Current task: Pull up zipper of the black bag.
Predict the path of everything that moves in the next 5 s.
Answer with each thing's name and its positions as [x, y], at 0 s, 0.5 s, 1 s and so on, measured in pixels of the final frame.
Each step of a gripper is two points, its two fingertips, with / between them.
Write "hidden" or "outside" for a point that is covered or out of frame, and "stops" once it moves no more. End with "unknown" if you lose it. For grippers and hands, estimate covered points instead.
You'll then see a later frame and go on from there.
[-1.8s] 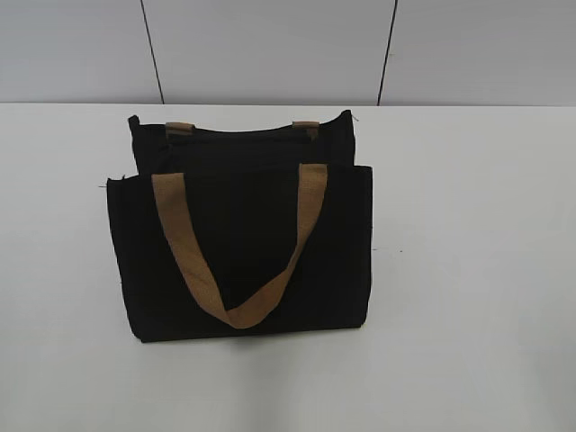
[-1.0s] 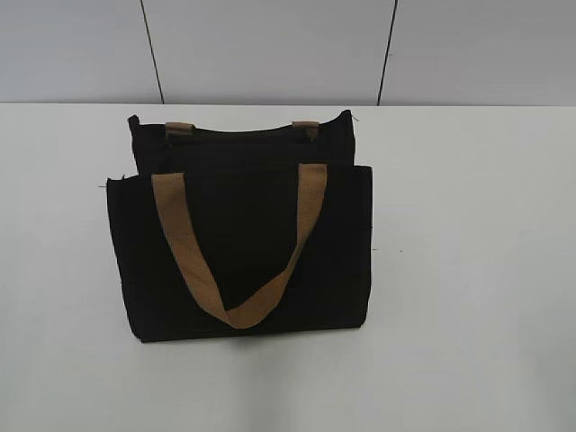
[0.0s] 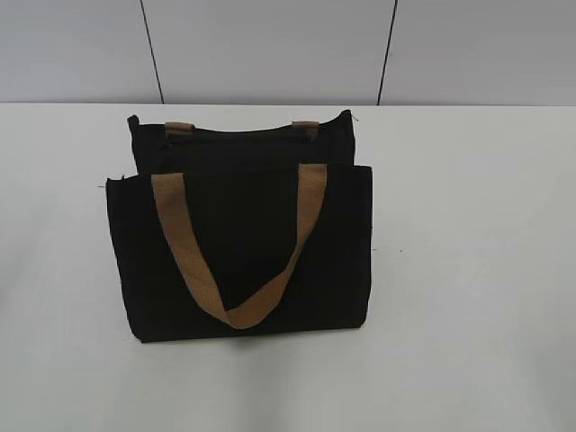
silver zipper pull with ring: hidden hidden hidden hidden hidden hidden hidden [117, 149] [124, 145] [126, 140] [126, 138]
robot's left gripper: outside outside [87, 211]/[107, 224] [149, 232]/[160, 249] [175, 228]/[179, 235] [150, 222]/[151, 223] [92, 152]/[94, 154] [71, 141]/[72, 142] [70, 119]/[72, 120] [69, 99]/[70, 100] [73, 97]/[74, 98]
robot's right gripper: outside outside outside outside outside outside outside outside outside outside [566, 158]/outside

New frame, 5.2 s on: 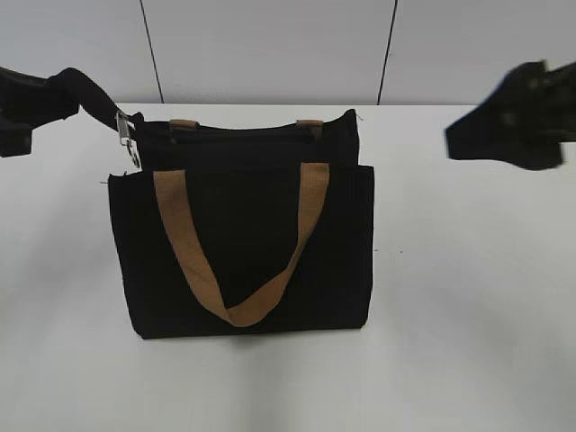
silver zipper pull with ring: [127, 139] [127, 137] [129, 137] hidden hidden hidden hidden hidden [138, 128] [140, 135] [130, 115]
robot's left gripper: [74, 97]/[75, 98] [74, 95]/[75, 96] [82, 79]/[83, 80] [94, 86]/[95, 86] [96, 84]/[97, 85] [97, 84]/[98, 84] [97, 84]/[98, 84] [100, 82]/[102, 82] [102, 73]/[103, 73] [104, 75]/[105, 76] [87, 145]/[88, 145]
robot's right gripper: [448, 146]/[506, 131] [169, 137]/[209, 122] [134, 140]/[158, 132] [120, 154]/[147, 144] [102, 163]/[129, 152] [111, 153]/[144, 140] [113, 164]/[142, 150] [119, 142]/[146, 137] [123, 154]/[147, 150] [137, 150]/[137, 150] [127, 109]/[127, 109]

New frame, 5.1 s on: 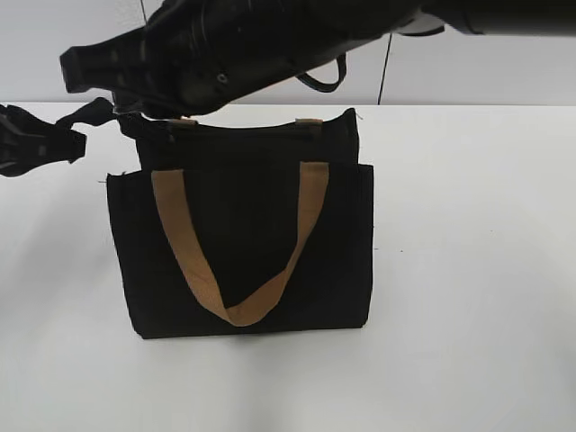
black tote bag with brown handles: [242, 228] [244, 228] [247, 226] [254, 225] [260, 226] stops
silver zipper pull with ring: [127, 108] [162, 134] [245, 135] [326, 133] [342, 141] [331, 152] stops
robot's left gripper: [81, 143]/[82, 144] [67, 151]/[69, 152] [65, 151]/[66, 151] [69, 153]/[70, 153] [58, 151]/[79, 155] [53, 151]/[91, 152] [65, 104]/[108, 113] [19, 169]/[65, 181] outside/[3, 254] outside outside
robot's right gripper: [123, 97]/[123, 97] [187, 136]/[187, 136] [278, 140]/[278, 140] [368, 134]/[368, 134] [379, 133]/[399, 121] [373, 120]/[423, 87] [436, 98]/[490, 59] [488, 184]/[541, 141] [518, 207]/[569, 160] outside outside

